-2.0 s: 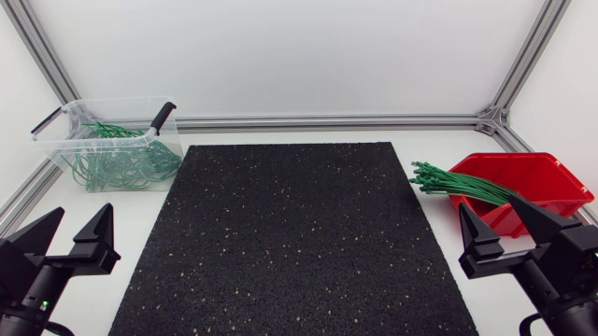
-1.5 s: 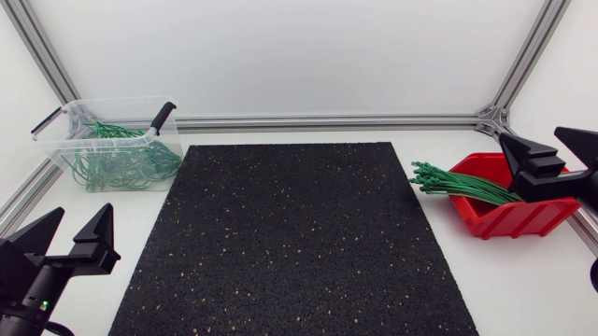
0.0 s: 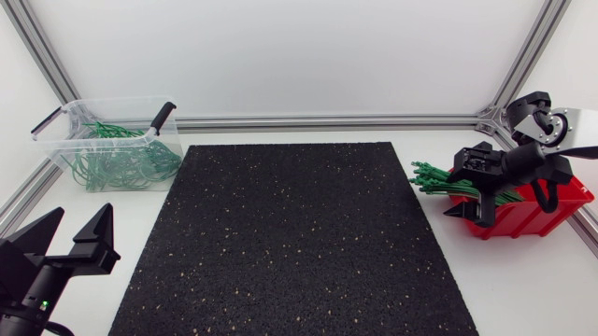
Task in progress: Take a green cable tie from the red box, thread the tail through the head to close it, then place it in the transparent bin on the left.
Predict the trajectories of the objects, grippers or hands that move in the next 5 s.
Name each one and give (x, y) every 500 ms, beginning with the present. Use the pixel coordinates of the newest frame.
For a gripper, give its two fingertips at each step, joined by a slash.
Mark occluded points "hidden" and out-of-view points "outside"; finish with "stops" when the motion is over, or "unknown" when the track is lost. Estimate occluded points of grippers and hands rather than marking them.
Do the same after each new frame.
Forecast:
green cable tie: (467, 189) (475, 209) (477, 213) (478, 214) (486, 216) (488, 217) (487, 215) (486, 215) (501, 223) (520, 233) (524, 238)
robot's right gripper: (443, 217)/(446, 183) (462, 250)/(460, 210) (476, 257)/(471, 213) (457, 259)/(450, 218) (462, 253)/(457, 218) (457, 236)/(456, 223) (463, 226)/(463, 216) (461, 222)/(461, 215) (463, 219)/(463, 217) (467, 218)/(467, 217) (467, 200)/(467, 200)

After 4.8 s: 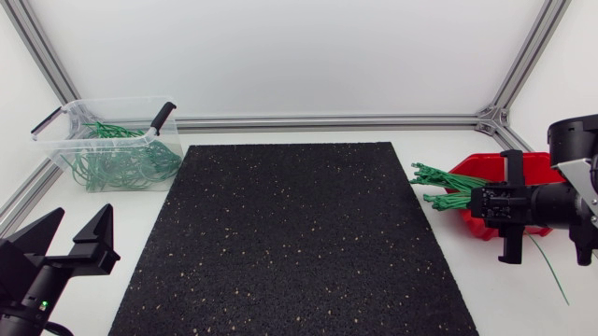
green cable tie: (531, 239) (515, 235) (484, 242) (432, 256) (385, 261) (350, 265) (345, 262) (352, 252) (352, 247) (353, 241) (354, 240)
robot's left gripper: (65, 210)/(116, 206) (65, 210)/(116, 206) (65, 210)/(116, 206) (66, 210)/(117, 206) (77, 209)/(127, 208) (87, 208)/(135, 211) (130, 191)/(163, 198) (208, 177)/(236, 188) (263, 171)/(289, 178) (302, 163)/(331, 166) (306, 158)/(322, 154)
robot's right gripper: (467, 208)/(467, 208) (462, 191)/(462, 191) (424, 197)/(424, 197) (387, 202)/(387, 202) (351, 210)/(351, 210) (316, 225)/(316, 225) (308, 216)/(308, 216) (324, 195)/(324, 195) (320, 179)/(320, 179) (323, 172)/(323, 172) (324, 170)/(324, 170)

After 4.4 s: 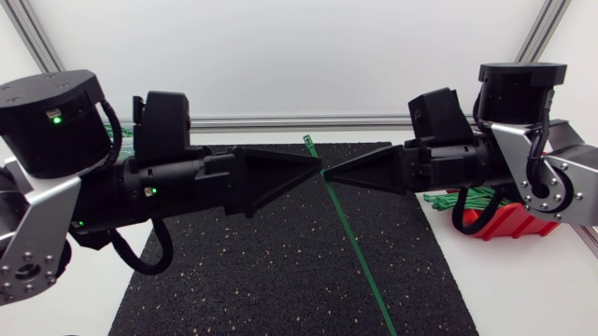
green cable tie: (353, 242) (354, 241) (354, 240) (352, 241) (345, 244) (326, 247) (277, 247) (255, 241) (257, 243) (269, 235) (268, 239)
robot's left gripper: (296, 163)/(325, 167) (307, 160)/(325, 157) (310, 156)/(318, 153) (313, 155)/(317, 154) (317, 157)/(318, 156) (318, 157)/(318, 157) (277, 162)/(277, 162) (260, 159)/(260, 159) (266, 163)/(266, 163) (277, 148)/(277, 148) (274, 154)/(274, 154)
robot's right gripper: (321, 176)/(321, 176) (324, 168)/(324, 168) (322, 173)/(322, 173) (321, 173)/(321, 173) (318, 175)/(318, 175) (311, 180)/(311, 180) (310, 209)/(313, 201) (311, 240)/(315, 204) (332, 258)/(334, 212) (322, 241)/(321, 186) (306, 216)/(296, 163)

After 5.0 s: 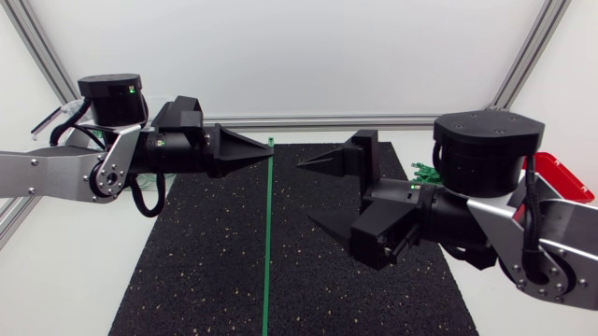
green cable tie: (268, 239) (266, 238) (264, 238) (264, 237) (263, 237) (263, 237) (263, 237) (263, 238) (265, 239) (269, 247) (267, 262)
robot's left gripper: (274, 154)/(274, 154) (270, 152)/(270, 151) (269, 150)/(269, 150) (268, 150)/(268, 150) (268, 150)/(268, 150) (268, 151)/(268, 150) (268, 151)/(268, 150) (268, 151)/(268, 150) (268, 151)/(268, 151) (269, 158)/(269, 158) (271, 169)/(271, 169)
robot's right gripper: (306, 216)/(296, 163) (275, 249)/(250, 219) (258, 276)/(229, 260) (277, 311)/(248, 301) (267, 320)/(254, 316) (263, 322)/(261, 321) (264, 320)/(257, 318) (260, 318)/(259, 318) (258, 322)/(258, 322) (260, 334)/(260, 334) outside

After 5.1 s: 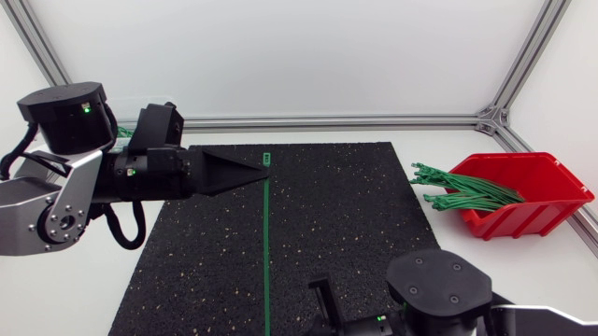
green cable tie: (266, 265) (266, 285) (276, 282) (286, 279) (297, 276) (306, 243) (308, 234) (311, 229) stops
robot's left gripper: (270, 172)/(270, 172) (264, 193)/(264, 193) (278, 207)/(278, 207) (287, 219)/(287, 219) (284, 214)/(284, 215) (292, 178)/(292, 178) (291, 169)/(291, 169) (285, 166)/(286, 166) (293, 174)/(293, 174) stops
robot's right gripper: outside outside outside (276, 290)/(276, 290) (279, 257)/(279, 257) (284, 204)/(284, 204) (281, 196)/(281, 196) (294, 190)/(294, 190) (293, 186)/(293, 186) (293, 191)/(293, 191) (290, 194)/(290, 194)

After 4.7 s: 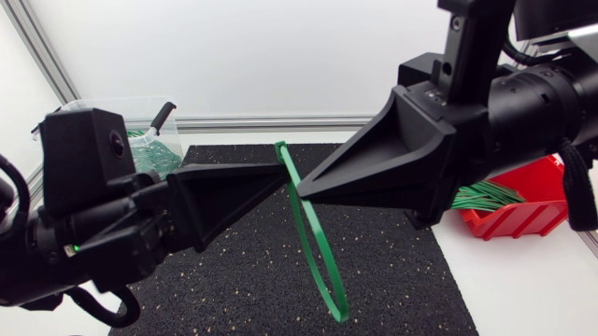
green cable tie: (313, 233) (315, 228) (319, 227) (329, 240) (322, 233) (309, 229) (300, 233) (304, 241) (303, 242) (302, 252) (301, 252)
robot's left gripper: (293, 173)/(294, 173) (301, 177)/(301, 178) (304, 165)/(304, 166) (317, 195)/(317, 195) (310, 186)/(310, 187) (300, 182)/(301, 182) (295, 185)/(296, 185) (294, 195)/(295, 195) (291, 196)/(291, 196) (291, 209)/(292, 209) (291, 208)/(291, 208)
robot's right gripper: (292, 194)/(292, 194) (290, 193)/(290, 193) (294, 191)/(294, 191) (303, 178)/(303, 178) (304, 190)/(304, 190) (277, 157)/(277, 157) (279, 165)/(279, 165) (286, 165)/(292, 180) (297, 144)/(307, 176) (270, 146)/(283, 178) (266, 162)/(273, 176)

